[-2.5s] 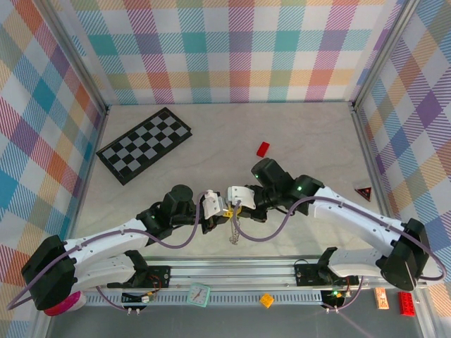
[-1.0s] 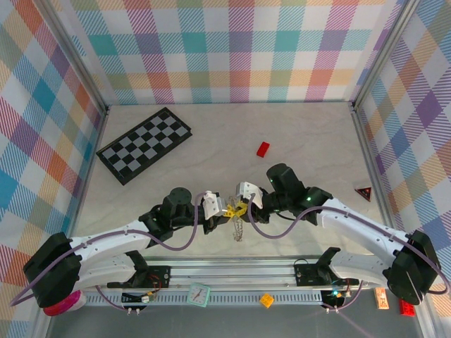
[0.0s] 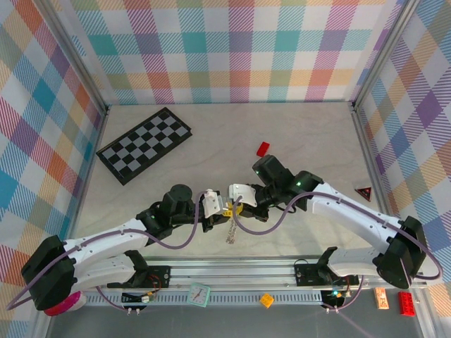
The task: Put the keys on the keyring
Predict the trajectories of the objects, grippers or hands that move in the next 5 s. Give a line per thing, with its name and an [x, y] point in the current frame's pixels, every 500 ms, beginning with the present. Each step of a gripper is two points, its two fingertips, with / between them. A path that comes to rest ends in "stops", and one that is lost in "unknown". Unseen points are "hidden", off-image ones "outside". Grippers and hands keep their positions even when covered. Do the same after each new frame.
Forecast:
key with green tag: hidden [238, 206] [236, 207] [236, 206] [236, 205] [236, 205] [235, 207] [232, 206] [225, 212] [221, 224] [223, 224]
robot's right gripper: [237, 213]/[237, 212] [241, 216]/[242, 207] [238, 214]/[240, 208] [239, 210]/[239, 210] [238, 212]/[240, 208] [243, 209]/[245, 200] [239, 212]/[240, 208] [238, 212]/[238, 212] [240, 211]/[242, 202] [241, 219]/[243, 208] [235, 216]/[238, 206]

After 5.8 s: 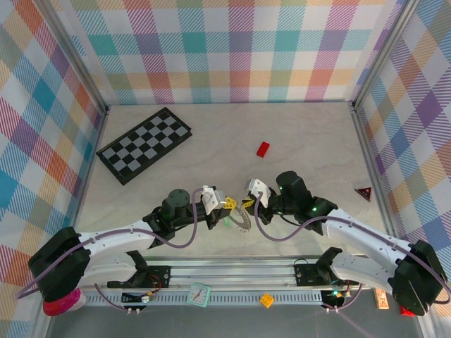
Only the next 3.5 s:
large metal keyring disc: [237, 217] [223, 214] [209, 211] [199, 206] [216, 206] [222, 207] stops
key with green tag: [226, 223] [211, 219] [196, 216] [180, 207] [193, 195] [198, 193] stops
robot's left gripper: [236, 204]/[236, 204] [233, 198]/[237, 208] [190, 168]/[204, 175] [137, 173]/[155, 170] [144, 175]/[164, 173] [140, 172]/[163, 169] [134, 176]/[154, 172] [138, 173]/[162, 169]
robot's right gripper: [243, 206]/[243, 205] [243, 206]/[244, 205] [232, 202]/[232, 201] [203, 195]/[203, 194] [238, 197]/[239, 196] [266, 188]/[276, 178] [297, 177]/[313, 174] [299, 162]/[316, 161]

